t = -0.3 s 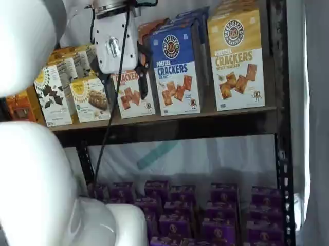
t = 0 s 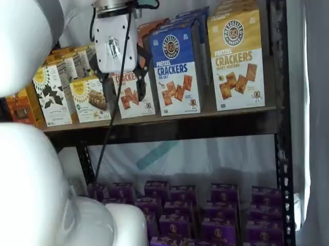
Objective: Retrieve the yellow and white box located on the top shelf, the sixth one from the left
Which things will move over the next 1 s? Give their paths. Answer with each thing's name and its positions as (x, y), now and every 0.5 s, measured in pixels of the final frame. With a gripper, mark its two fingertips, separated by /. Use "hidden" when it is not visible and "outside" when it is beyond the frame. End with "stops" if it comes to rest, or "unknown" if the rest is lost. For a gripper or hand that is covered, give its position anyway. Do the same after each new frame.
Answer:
gripper: (111, 99)/(140, 98) (121, 98)/(151, 94) (149, 83)/(179, 76)

